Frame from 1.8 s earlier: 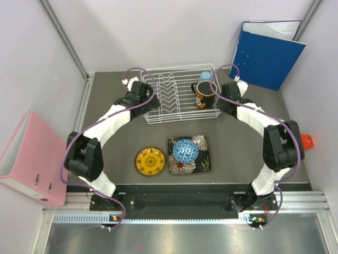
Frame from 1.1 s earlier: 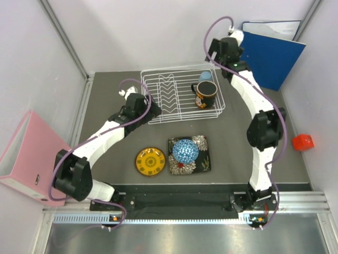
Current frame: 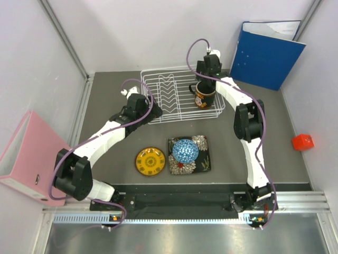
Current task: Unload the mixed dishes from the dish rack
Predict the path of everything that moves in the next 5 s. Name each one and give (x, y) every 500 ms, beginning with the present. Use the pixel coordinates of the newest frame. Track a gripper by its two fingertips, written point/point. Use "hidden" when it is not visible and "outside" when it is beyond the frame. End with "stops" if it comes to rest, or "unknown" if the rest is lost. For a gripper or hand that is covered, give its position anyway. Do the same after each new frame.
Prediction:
light blue cup: hidden hidden (206, 80) (201, 78) (189, 102) (176, 108) (170, 106) hidden (128, 132) (130, 131) (132, 129)
robot's left gripper: (147, 119)/(161, 111) (147, 120)/(161, 112) (145, 119)/(160, 111) (147, 113)/(161, 104) (163, 107)/(168, 102) (168, 106)/(170, 104) (170, 106)/(170, 106) (130, 108)/(131, 107) (132, 131)/(133, 131) (138, 127)/(139, 127) (123, 122)/(140, 115)
robot's right gripper: (197, 78)/(210, 79) (200, 77)/(210, 78) (204, 73)/(214, 74) (206, 69)/(216, 72) (196, 98)/(199, 101) (183, 102)/(186, 104) (179, 101)/(182, 103) (199, 102)/(215, 105) (205, 119)/(223, 122) (204, 121)/(222, 124) (202, 121)/(220, 123)

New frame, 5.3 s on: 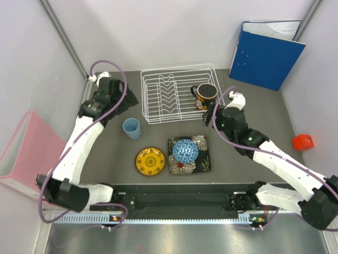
robot's left gripper: (119, 110)/(135, 101) (138, 105)/(154, 97) (159, 99)/(175, 94) (158, 105)/(174, 100) (159, 108)/(175, 104) (161, 111)/(175, 106) (161, 108)/(175, 104) (164, 110)/(175, 107) (165, 112)/(175, 109) stops
robot's right gripper: (205, 114)/(223, 118) (200, 85)/(218, 89) (200, 80)/(219, 84) (200, 91)/(218, 94) (201, 89)/(218, 92) (203, 90)/(221, 94) (203, 64)/(204, 65) (217, 89)/(217, 89) (224, 96)/(224, 96) (221, 102)/(221, 102) (217, 96)/(217, 96)

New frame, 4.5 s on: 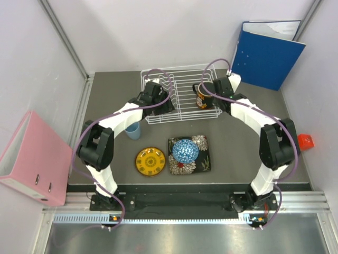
black patterned mug with red interior: (206, 95) (204, 92) (202, 89) (200, 89) (200, 91) (199, 93) (198, 93) (190, 97) stops
robot's left gripper: (166, 112)/(174, 109) (167, 112)/(174, 110) (168, 115)/(175, 113) (167, 115)/(174, 113) (167, 116)/(174, 114) (167, 115)/(174, 113) (166, 116)/(174, 113) (166, 116)/(174, 113) (167, 116)/(176, 114) (167, 113)/(176, 110) (162, 92)/(173, 86)
robot's right gripper: (220, 101)/(220, 101) (217, 96)/(217, 96) (217, 85)/(217, 85) (213, 86)/(214, 87) (220, 85)/(221, 85) (211, 63)/(215, 64) (204, 78)/(209, 80) (190, 81)/(194, 82) (193, 86)/(199, 87) (188, 83)/(196, 83) (189, 91)/(197, 92)

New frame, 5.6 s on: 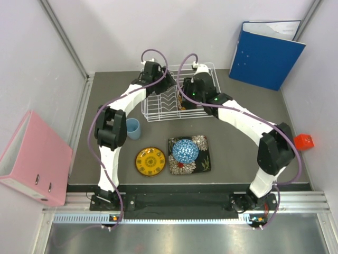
robot's left gripper: (166, 89)/(176, 84) (168, 89)/(176, 83) (173, 91)/(180, 86) (175, 89)/(181, 84) (174, 86)/(180, 81) (177, 82)/(182, 77) (182, 88)/(186, 85) (184, 91)/(187, 89) (199, 105)/(201, 104) (193, 104)/(203, 102) (173, 78)/(185, 76)
robot's right gripper: (180, 93)/(187, 93) (175, 100)/(180, 100) (186, 105)/(190, 105) (194, 88)/(202, 89) (200, 92)/(207, 94) (198, 86)/(204, 87) (198, 86)/(203, 87) (198, 83)/(203, 84) (195, 81)/(200, 82) (194, 81)/(201, 83) (201, 78)/(209, 80)

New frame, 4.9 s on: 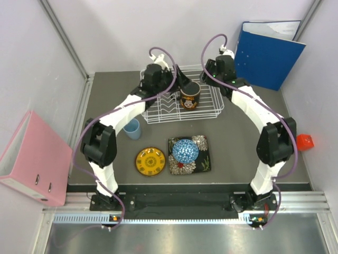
black patterned mug with red interior: (190, 95) (190, 95) (190, 95) (190, 95) (191, 96) (193, 95) (195, 95) (196, 94) (195, 91) (196, 83) (189, 72)
robot's left gripper: (179, 83)/(190, 80) (164, 86)/(174, 90) (159, 87)/(167, 95) (168, 86)/(174, 96) (176, 89)/(179, 97) (181, 90)/(181, 90) (184, 90)/(184, 90) (182, 88)/(182, 88) (181, 88)/(181, 88) (180, 81)/(181, 82) (175, 74)/(175, 74)
robot's right gripper: (200, 77)/(208, 79) (201, 89)/(209, 91) (197, 97)/(205, 98) (196, 100)/(204, 101) (195, 103)/(203, 104) (195, 103)/(202, 105) (195, 104)/(202, 106) (197, 101)/(205, 103) (202, 94)/(209, 96) (207, 90)/(214, 93) (211, 90)/(218, 92)

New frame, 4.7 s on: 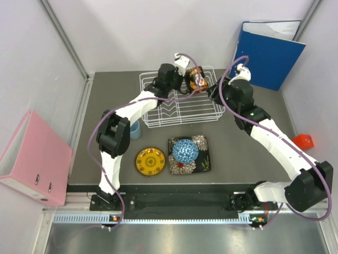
black patterned mug with red interior: (196, 80) (185, 68) (192, 72) (195, 73) (195, 75) (201, 80) (201, 84) (203, 86) (211, 90) (227, 109) (227, 127)
robot's left gripper: (181, 79)/(181, 79) (173, 75)/(173, 75) (185, 87)/(185, 87) (188, 90)/(188, 90) (190, 92)/(190, 92) (193, 96)/(193, 95) (193, 99)/(193, 99) (194, 98)/(194, 98) (194, 98)/(198, 91) (166, 84)/(174, 74) (151, 96)/(161, 86)
robot's right gripper: (208, 89)/(216, 92) (212, 90)/(220, 93) (214, 92)/(223, 94) (212, 78)/(220, 80) (210, 76)/(219, 78) (210, 75)/(219, 77) (211, 77)/(215, 78) (213, 88)/(215, 88) (221, 91)/(223, 92) (239, 102)/(242, 102) (239, 137)/(242, 138)

